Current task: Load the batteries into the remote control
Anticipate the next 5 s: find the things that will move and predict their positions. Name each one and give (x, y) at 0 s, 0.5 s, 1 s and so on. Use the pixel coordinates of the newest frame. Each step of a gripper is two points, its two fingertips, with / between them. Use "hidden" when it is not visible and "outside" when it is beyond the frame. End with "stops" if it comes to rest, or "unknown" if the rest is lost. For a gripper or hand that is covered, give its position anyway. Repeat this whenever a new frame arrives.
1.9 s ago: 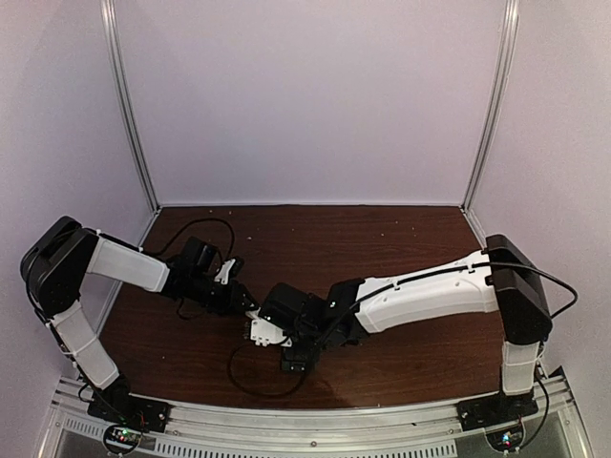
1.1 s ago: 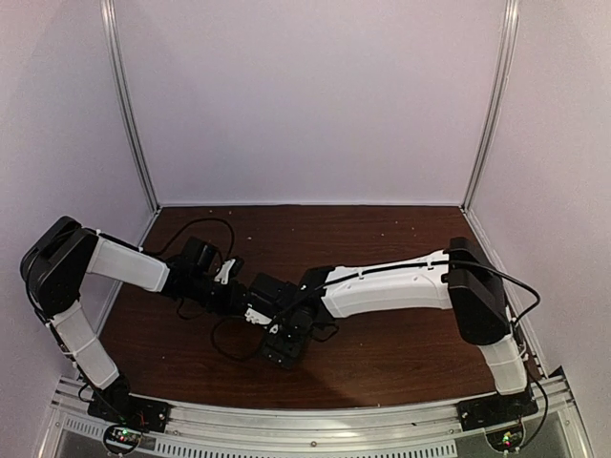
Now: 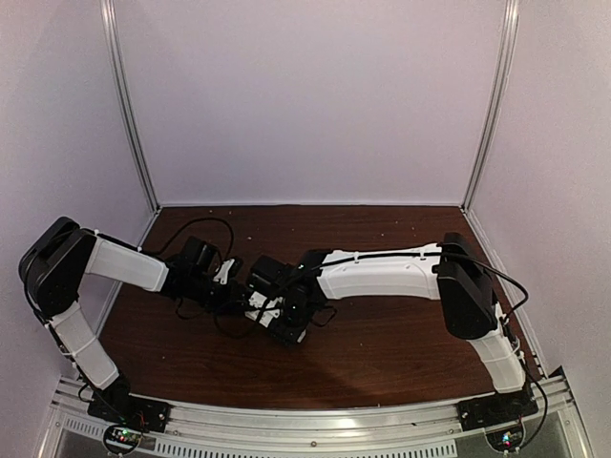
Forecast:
robot's right gripper: (282, 340)/(295, 318) (285, 333)/(297, 315) (286, 334)/(299, 313) (290, 336)/(296, 326) (287, 339)/(297, 323) (290, 341)/(308, 320) (294, 330)/(317, 320) (292, 316)/(315, 322) (291, 327)/(310, 336) (294, 328)/(309, 337) (294, 330)/(301, 335)

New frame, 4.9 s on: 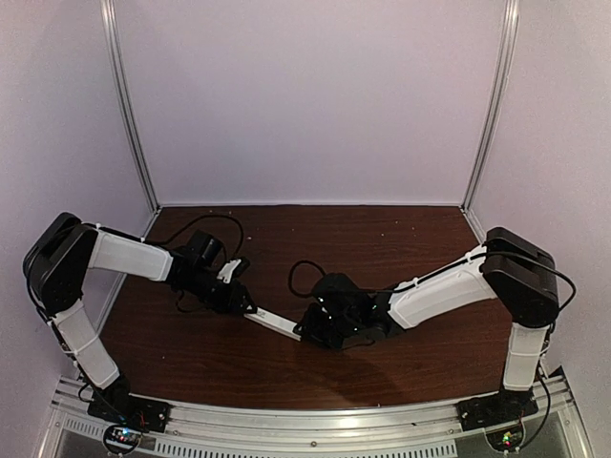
robot's left gripper: (247, 312)/(256, 311) (248, 305)/(253, 304) (249, 304)/(252, 304) (247, 309)/(253, 308) (248, 322)/(252, 321) (255, 337)/(259, 335) (244, 325)/(250, 323) (245, 329)/(252, 326) stops
robot's right gripper: (295, 330)/(303, 335) (286, 330)/(299, 335) (288, 329)/(301, 334) (289, 328)/(302, 332) (298, 321)/(311, 324) (297, 310)/(311, 312) (295, 310)/(314, 311) (297, 308)/(316, 309) (297, 308)/(317, 305) (293, 310)/(309, 308) (292, 311)/(307, 308)

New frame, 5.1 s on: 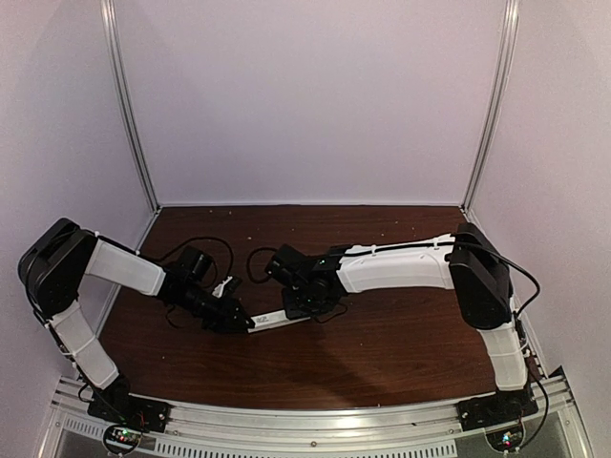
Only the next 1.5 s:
robot's left gripper: (248, 329)/(254, 326) (245, 324)/(254, 320) (221, 278)/(245, 274) (210, 243)/(236, 244)
robot's right gripper: (292, 311)/(307, 308) (286, 318)/(315, 313) (326, 251)/(367, 237) (368, 217)/(411, 202)

